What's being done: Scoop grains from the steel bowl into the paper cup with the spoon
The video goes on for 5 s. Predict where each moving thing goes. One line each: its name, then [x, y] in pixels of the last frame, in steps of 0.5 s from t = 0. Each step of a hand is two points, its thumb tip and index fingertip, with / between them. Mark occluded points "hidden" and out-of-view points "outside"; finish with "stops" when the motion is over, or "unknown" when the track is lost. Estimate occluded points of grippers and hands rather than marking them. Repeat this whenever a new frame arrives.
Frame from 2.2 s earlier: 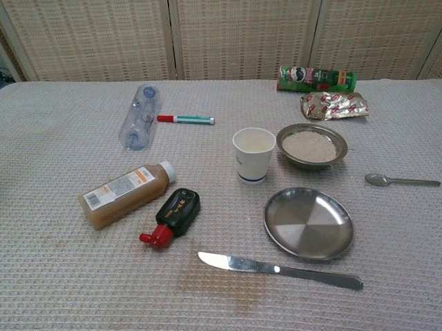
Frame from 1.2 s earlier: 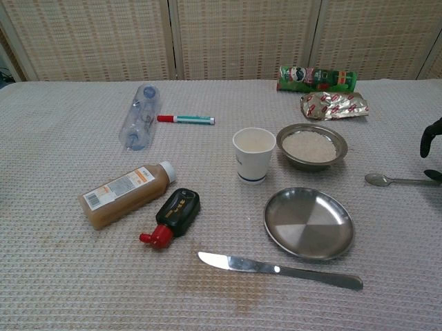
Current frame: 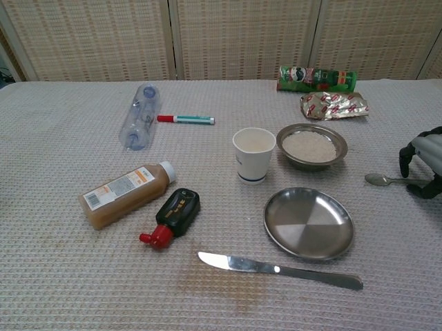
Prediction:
small metal spoon: [399, 181] [399, 181] [399, 181] [400, 182] [401, 184] [400, 184] [397, 180] [396, 178] [396, 176] [398, 157] [402, 127]
grey robot hand with black fingers: [407, 187]/[405, 177] [412, 181]/[409, 174] [410, 184]/[408, 178] [410, 186]/[408, 180] [409, 188]/[408, 181] [407, 188]/[408, 182] [405, 184]/[405, 177] [405, 181]/[405, 174] [405, 179]/[406, 173] [408, 160]/[409, 154] [412, 130]/[413, 123]

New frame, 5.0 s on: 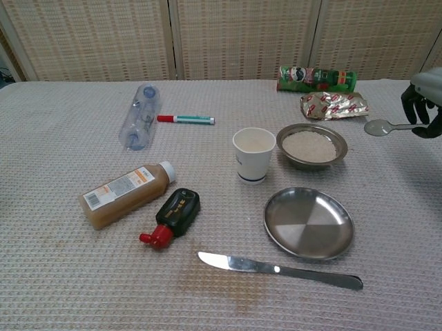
small metal spoon: [402, 127] [352, 112] [331, 130] [323, 138] [321, 144] [321, 146] [323, 139] [317, 131] [301, 126] [285, 123] [276, 125]
grey robot hand with black fingers: [412, 130]/[413, 123] [361, 114]/[360, 106] [343, 130]/[340, 123] [333, 139]/[331, 132] [330, 146]/[328, 140] [331, 148]/[329, 142] [332, 142]/[331, 136] [326, 134]/[325, 129] [311, 129]/[311, 123] [296, 124]/[296, 119] [288, 126]/[286, 119]

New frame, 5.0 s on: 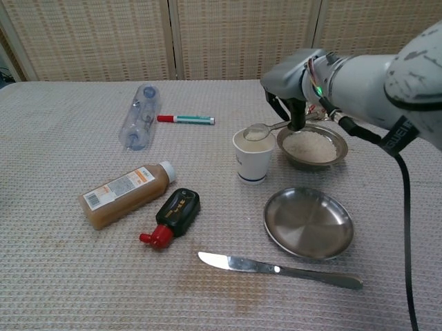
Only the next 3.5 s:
small metal spoon: [276, 126] [273, 116] [266, 118] [263, 116] [274, 113] [308, 122] [347, 166] [331, 201]
grey robot hand with black fingers: [288, 127]/[287, 120] [287, 113]/[283, 106] [277, 114]/[272, 108] [272, 112]/[266, 105] [285, 109]/[278, 102] [320, 120]/[314, 113] [351, 168]/[344, 160] [328, 201]/[312, 192]

